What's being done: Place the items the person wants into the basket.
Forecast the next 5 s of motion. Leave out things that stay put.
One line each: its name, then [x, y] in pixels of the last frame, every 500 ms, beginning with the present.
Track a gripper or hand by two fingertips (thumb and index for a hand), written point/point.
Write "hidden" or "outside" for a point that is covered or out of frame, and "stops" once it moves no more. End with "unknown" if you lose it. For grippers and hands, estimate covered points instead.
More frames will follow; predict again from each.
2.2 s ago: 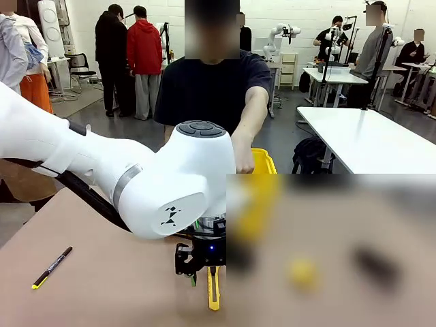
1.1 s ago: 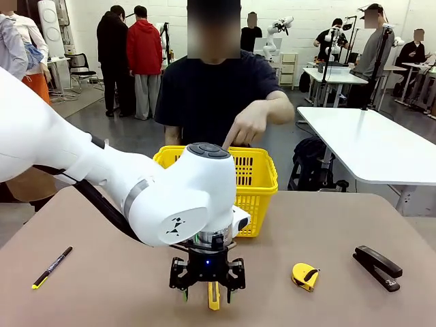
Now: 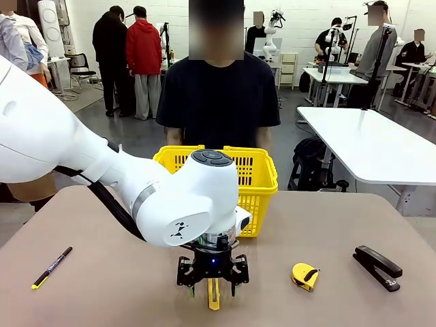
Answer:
yellow utility knife: [213, 285] [213, 285] [213, 285] [215, 285] [216, 273] [215, 251] [214, 237] [211, 234] [199, 201] [188, 169] [194, 166]
robot's left gripper: [233, 293]/[195, 294] [232, 292]/[195, 292] [220, 290]/[214, 290] [219, 292]/[216, 292] [222, 291]/[212, 291] [227, 275]/[216, 274] [220, 236]/[207, 234] [218, 237]/[205, 235] [208, 205]/[197, 204] [182, 175]/[174, 171] [189, 172]/[184, 167]

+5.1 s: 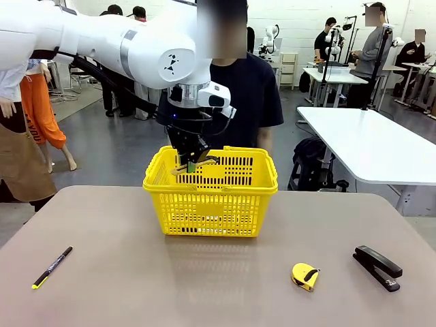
yellow utility knife: [195, 166] [199, 167] [201, 173] [205, 178] [205, 219] stops
robot's left gripper: [191, 171]/[185, 167] [194, 171]/[188, 167] [197, 180]/[192, 176] [206, 184]/[192, 174] [205, 185]/[193, 176] [208, 185]/[191, 172] [208, 185]/[191, 172] [185, 164]/[166, 152] [106, 144]/[79, 138] [92, 158]/[63, 152] [89, 154]/[59, 149]

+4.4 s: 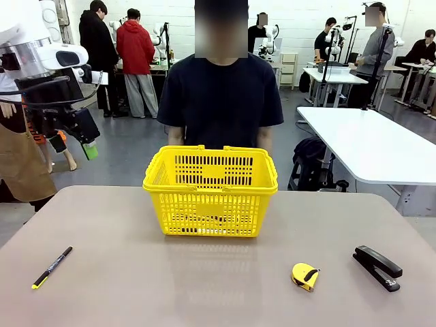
hand on the left: outside outside outside outside outside outside outside [100, 172]/[85, 182] [95, 189]/[79, 207] [91, 190]/[76, 209] [89, 191]/[72, 211]
robot's left gripper: [92, 158]/[63, 152] [89, 154]/[59, 149] [88, 154]/[59, 149] [24, 124]/[6, 135] outside outside outside outside stops

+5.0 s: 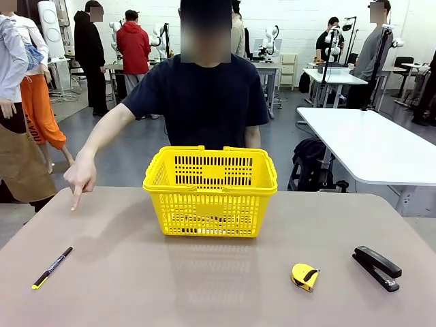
hand on the left: [89, 191]/[72, 211] [92, 185]/[76, 204] [95, 180]/[79, 199] [95, 179]/[78, 199] [95, 182]/[79, 203] [96, 185]/[80, 206] [95, 187]/[80, 209] [94, 188]/[79, 209] [95, 189]/[80, 211] stops
robot's left gripper: outside outside outside outside outside [39, 209]/[10, 194] [39, 221]/[9, 210] [42, 219]/[13, 208] [66, 228]/[40, 211] [71, 247]/[44, 233] [69, 254]/[42, 242]

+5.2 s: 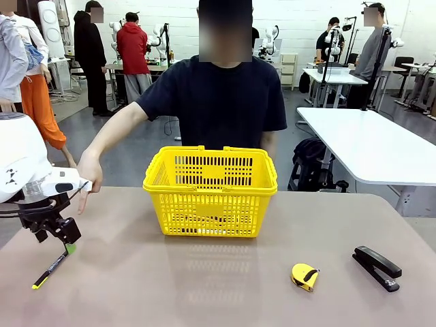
black and yellow highlighter pen: [52, 268] [52, 268] [52, 268] [52, 268] [52, 268] [50, 268] [40, 245] [25, 193] [25, 193] [53, 173] [144, 149]
hand on the left: [95, 191]/[79, 214] [94, 191]/[78, 213] [95, 190]/[78, 211] [142, 175]/[132, 178] outside outside outside outside outside outside outside
robot's left gripper: [70, 252]/[43, 241] [67, 256]/[40, 247] [69, 262]/[43, 253] [60, 262]/[57, 261] [60, 260]/[60, 260] [61, 259]/[58, 258] [54, 238]/[51, 237] [36, 189]/[33, 187] [37, 188]/[34, 186] [46, 177]/[43, 175] [171, 138]/[169, 136]

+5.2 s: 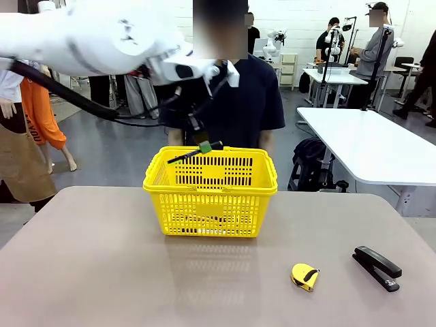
black and yellow highlighter pen: [195, 153] [195, 168] [196, 174] [197, 175] [201, 187] [207, 206] [209, 215] [209, 215] [208, 221] stops
robot's left gripper: [203, 148]/[202, 146] [209, 169]/[209, 166] [208, 175]/[208, 173] [209, 175]/[208, 173] [214, 187]/[214, 184] [217, 201]/[217, 199] [218, 214]/[220, 198] [218, 212]/[220, 199] [218, 212]/[221, 196] [218, 207]/[220, 191] [182, 144]/[180, 126]

